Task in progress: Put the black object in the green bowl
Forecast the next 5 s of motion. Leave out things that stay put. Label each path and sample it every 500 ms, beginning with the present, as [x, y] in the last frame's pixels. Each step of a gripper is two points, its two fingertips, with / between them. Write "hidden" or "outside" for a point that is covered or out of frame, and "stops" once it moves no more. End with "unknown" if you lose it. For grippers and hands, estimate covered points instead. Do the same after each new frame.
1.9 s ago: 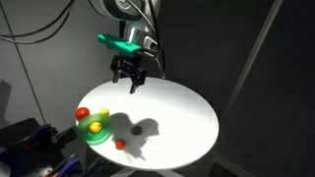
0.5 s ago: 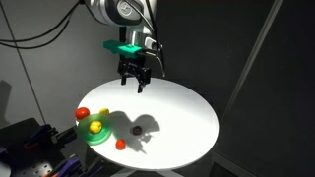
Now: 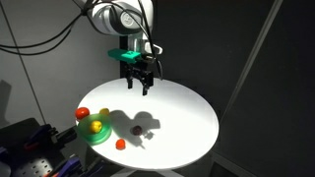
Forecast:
gripper: [144, 95]/[131, 89] [149, 96]/[136, 90] [150, 99]/[138, 93] [147, 105]/[135, 99] [146, 108]/[134, 103] [146, 109]/[134, 103] [145, 110]/[133, 104] [143, 113]/[131, 107] [142, 120]/[130, 113] [142, 126]/[131, 119] [143, 128]/[132, 121]

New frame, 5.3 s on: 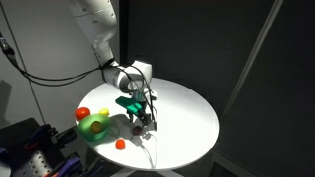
dark round plum: [137, 130] [137, 130] [137, 131] [137, 131] [138, 131] [138, 129] [139, 125] [137, 120] [131, 116] [127, 113] [122, 109]
gripper: [143, 129]/[132, 122] [143, 132]/[131, 125] [144, 132]/[133, 125] [143, 134]/[133, 127] [142, 133]/[135, 129] [142, 132]/[135, 128] [143, 128]/[136, 124] [142, 121]/[134, 117] [135, 118]/[126, 114] [132, 114]/[123, 110] [125, 112]/[118, 107]

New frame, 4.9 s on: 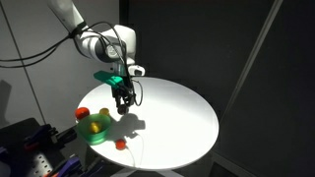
dark round plum: [123, 110] [115, 108] [109, 108] [103, 110] [99, 114] [98, 117] [99, 120] [99, 124] [99, 128] stops
gripper: [126, 112]/[119, 107] [119, 110]/[112, 106] [112, 109]/[104, 106] [106, 112]/[99, 109] [102, 116]/[95, 112] [102, 119]/[95, 115] [104, 122]/[96, 117] [106, 123]/[95, 116] [104, 124]/[94, 117] [105, 120]/[94, 113] [107, 114]/[96, 107]

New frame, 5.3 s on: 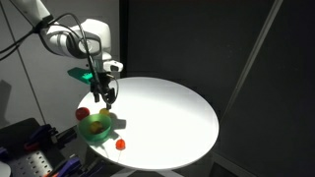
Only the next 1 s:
gripper: [109, 109]/[98, 103] [109, 101]/[98, 94] [107, 94]/[95, 88]

